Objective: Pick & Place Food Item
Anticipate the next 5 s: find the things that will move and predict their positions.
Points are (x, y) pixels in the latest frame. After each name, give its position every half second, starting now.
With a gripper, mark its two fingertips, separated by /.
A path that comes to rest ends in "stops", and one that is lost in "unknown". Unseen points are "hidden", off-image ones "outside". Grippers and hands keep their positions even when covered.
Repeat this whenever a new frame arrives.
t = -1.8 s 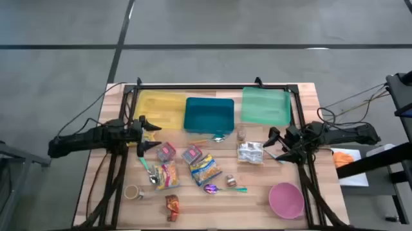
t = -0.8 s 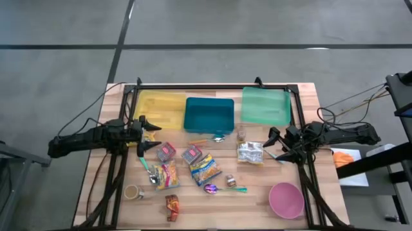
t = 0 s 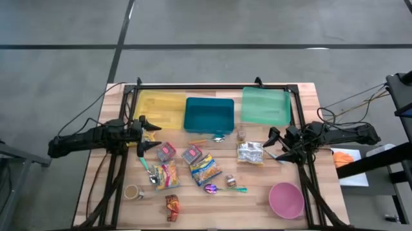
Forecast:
robot's left gripper: (162, 130)/(162, 143) (162, 130)/(162, 143) (162, 130)/(162, 143) (162, 129)/(162, 143) (161, 124)/(159, 136) (161, 119)/(161, 129) (164, 122)/(163, 133) (169, 121)/(171, 133) stops
robot's right gripper: (275, 159)/(263, 147) (275, 159)/(263, 147) (275, 159)/(263, 147) (274, 159)/(263, 146) (278, 158)/(265, 146) (263, 149)/(258, 137) (261, 136)/(264, 128) (264, 150)/(274, 141) (269, 155)/(278, 146) (271, 157)/(276, 152) (272, 159)/(276, 154)

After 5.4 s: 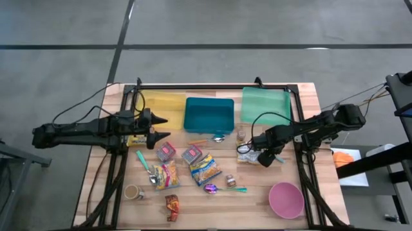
spoon with light blue handle: (272, 155) (271, 155) (274, 154) hidden hidden hidden (259, 105) (256, 109) stops
robot's left gripper: (168, 121)/(171, 133) (167, 120)/(171, 132) (167, 117)/(171, 129) (168, 114)/(172, 127) (169, 109)/(175, 120) (175, 105)/(182, 117) stops
robot's right gripper: (272, 159)/(276, 155) (273, 157)/(273, 156) (275, 154)/(275, 154) (275, 149)/(276, 148) (266, 119)/(267, 119) (262, 99)/(262, 99) (256, 105)/(256, 105) (256, 110)/(256, 110) stops

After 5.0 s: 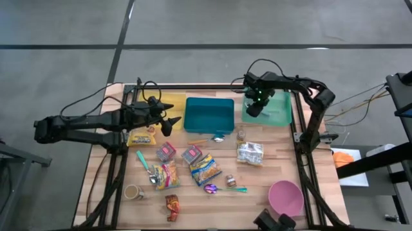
robot's right gripper: (257, 111)/(259, 109) (258, 108)/(260, 106) (259, 105)/(261, 103) (260, 107)/(262, 106) (261, 113)/(263, 111) (255, 121)/(263, 114) (248, 133)/(254, 123) (246, 137)/(253, 124) (242, 140)/(248, 125) (240, 140)/(245, 126) (240, 137)/(245, 123)

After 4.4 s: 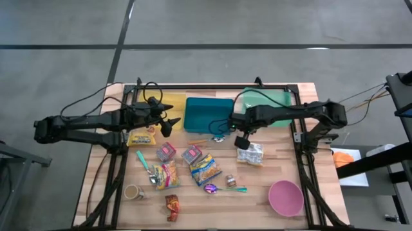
robot's right gripper: (240, 139)/(245, 125) (239, 138)/(244, 123) (240, 140)/(245, 126) (239, 139)/(244, 125) (240, 139)/(245, 125) (241, 138)/(244, 129) (241, 138)/(242, 132) (243, 138)/(245, 133) (244, 136)/(246, 130) (239, 128)/(242, 122) (228, 121)/(230, 115)

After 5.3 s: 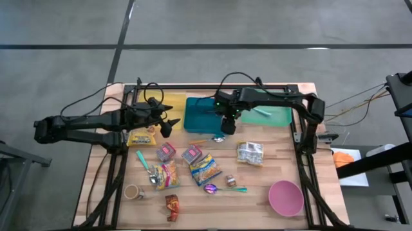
robot's right gripper: (226, 123)/(227, 118) (225, 129)/(227, 123) (225, 129)/(226, 123) (225, 132)/(227, 123) (225, 133)/(228, 121) (229, 126)/(234, 114) (247, 132)/(256, 121) (254, 146)/(266, 142) (251, 150)/(263, 147) (252, 147)/(257, 146) (252, 146)/(252, 145)

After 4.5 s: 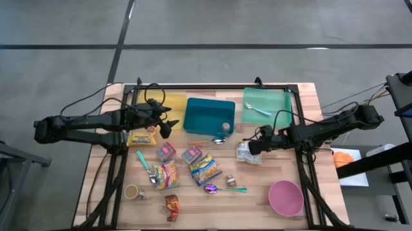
silver snack bag: (249, 153) (247, 149) (244, 145) (242, 142) (234, 134) (226, 132) (217, 133) (208, 136) (199, 140) stops
robot's left gripper: (172, 110)/(179, 121) (171, 110)/(178, 122) (175, 110)/(182, 119) (178, 108)/(185, 113) (194, 116)/(197, 122) (201, 120)/(201, 128) (202, 121)/(201, 133) (203, 125)/(202, 138) (203, 133)/(201, 141) (202, 136)/(201, 141) (202, 136)/(201, 141)
robot's right gripper: (252, 147)/(257, 146) (252, 146)/(252, 145) (250, 144)/(250, 144) (248, 137)/(248, 137) (243, 129)/(244, 128) (234, 129)/(234, 128) (225, 131)/(225, 131) (208, 133)/(208, 132) (204, 137)/(204, 137) stops

